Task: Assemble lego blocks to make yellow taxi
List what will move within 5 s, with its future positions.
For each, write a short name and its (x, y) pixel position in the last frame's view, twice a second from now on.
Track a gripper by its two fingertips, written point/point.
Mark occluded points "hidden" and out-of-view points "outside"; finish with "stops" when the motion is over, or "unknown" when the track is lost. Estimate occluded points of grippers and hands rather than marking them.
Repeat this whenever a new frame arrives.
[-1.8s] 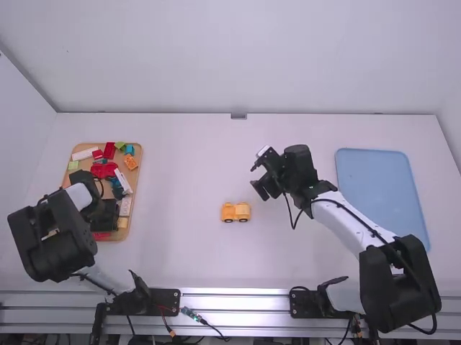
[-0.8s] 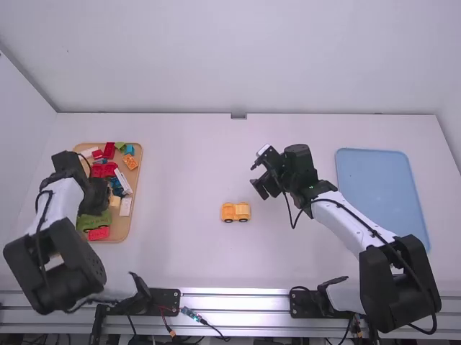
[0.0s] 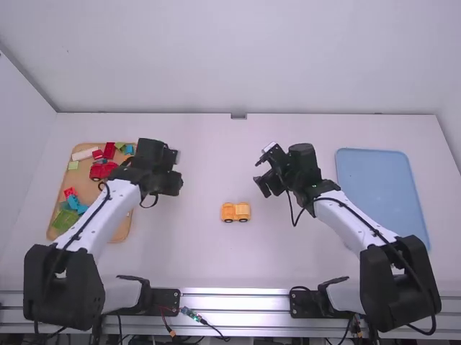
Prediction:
pale yellow lego brick: hidden hidden hidden hidden hidden hidden (200, 211) (200, 211) (200, 211) (202, 210) (216, 205)
robot's left gripper: (174, 182)/(180, 183) (203, 201)/(204, 207) (204, 208)/(203, 214) (208, 200)/(205, 224) (209, 198)/(206, 225) (201, 183)/(198, 213) (206, 192)/(203, 221) (205, 200)/(204, 222) (203, 207)/(202, 215) (203, 207)/(203, 212) (218, 197)/(219, 203)
robot's right gripper: (255, 178)/(277, 160) (263, 176)/(285, 160) (263, 179)/(284, 162) (263, 181)/(284, 163) (263, 177)/(284, 159) (257, 194)/(268, 167) (247, 219)/(249, 191) (245, 221)/(247, 193) (245, 222)/(247, 195) (240, 223)/(241, 196) (237, 221)/(239, 198)

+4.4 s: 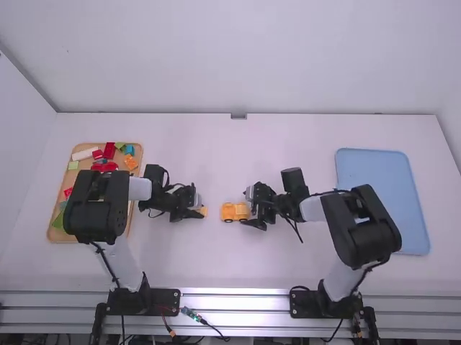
pale yellow lego brick: (200, 211) (213, 206) (224, 206) stops
robot's left gripper: (203, 208)/(203, 213) (214, 193)/(214, 199) (227, 203)/(228, 209) (231, 203)/(231, 210) (233, 204)/(233, 210) (227, 202)/(227, 208) (228, 205)/(228, 211) (230, 206)/(230, 212) (232, 204)/(232, 211) (228, 192)/(231, 219) (226, 191)/(228, 216)
robot's right gripper: (241, 222)/(243, 194) (237, 222)/(239, 196) (237, 218)/(239, 203) stops

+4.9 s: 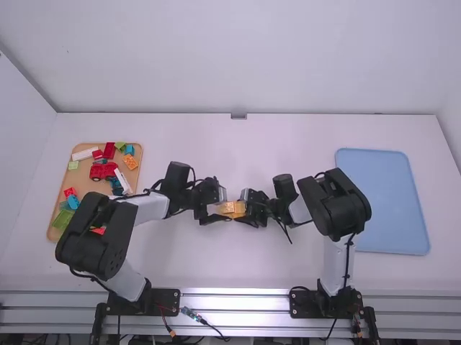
robot's left gripper: (226, 191)/(228, 217) (229, 193)/(231, 215) (230, 199)/(231, 214) (231, 202)/(232, 209) (231, 202)/(232, 210) (231, 205)/(231, 212) (231, 195)/(233, 221) (228, 199)/(228, 199) (229, 207)/(229, 207) (233, 208)/(233, 208) (235, 206)/(235, 206)

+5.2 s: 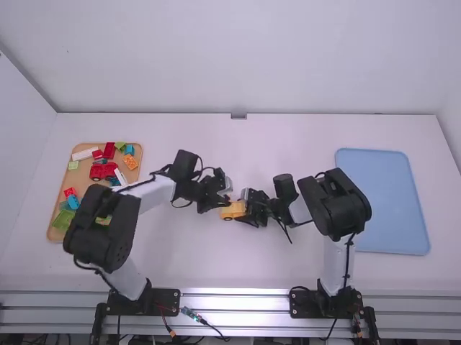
robot's left gripper: (229, 199)/(230, 203) (168, 145)/(190, 159) (127, 143)/(154, 141) (122, 145)/(149, 139) (117, 154)/(143, 143) (113, 163)/(133, 150) (123, 163)/(137, 153) (127, 168)/(135, 162) (126, 170)/(138, 161) (126, 172)/(137, 163) (131, 170)/(134, 167)
robot's right gripper: (236, 217)/(238, 202) (236, 221)/(240, 198) (249, 219)/(259, 195) (252, 212)/(263, 188) stops

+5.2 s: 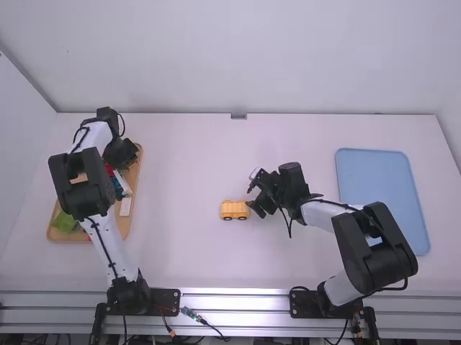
orange-yellow lego brick: hidden hidden (203, 153) (232, 174) (237, 182) (237, 182) (233, 184) (248, 186) (262, 193) hidden hidden
robot's left gripper: (129, 167)/(134, 163) (141, 151)/(146, 148) (215, 161)/(219, 163) (237, 182)/(238, 186) (238, 189)/(239, 194) (239, 188)/(239, 192) (237, 180)/(241, 199) (217, 178)/(229, 191) (200, 164)/(217, 183) (198, 157)/(212, 180) (204, 169)/(214, 194)
robot's right gripper: (247, 203)/(261, 180) (245, 183)/(262, 166) (246, 177)/(254, 161) (240, 187)/(240, 169) (237, 185)/(237, 175) (237, 185)/(237, 177) (233, 185)/(233, 179) (246, 182)/(251, 179) (266, 202)/(270, 196) (269, 215)/(270, 208) (263, 214)/(270, 188)

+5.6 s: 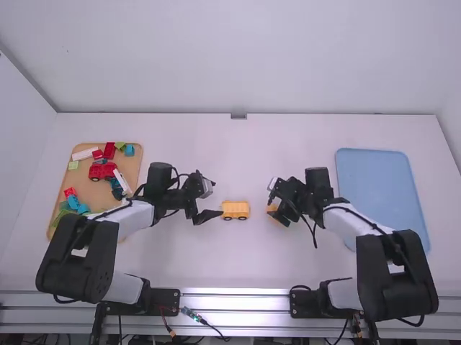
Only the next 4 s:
orange-yellow lego brick: (274, 213) (274, 212) (274, 212) (273, 212) (274, 212) (274, 211) (269, 209) (256, 206) (249, 205)
robot's left gripper: (216, 184)/(222, 212) (220, 190)/(225, 217) (221, 191)/(225, 217) (222, 191)/(227, 217) (222, 190)/(227, 216) (222, 190)/(227, 216) (224, 195)/(228, 222) (229, 196)/(232, 221) (238, 200)/(238, 215)
robot's right gripper: (268, 212)/(280, 187) (270, 222)/(280, 200) (271, 216)/(274, 207) (271, 215)/(274, 208) (276, 216)/(281, 205) (275, 215)/(277, 209) (270, 214)/(272, 208) (255, 209)/(256, 202) (249, 210)/(249, 203)

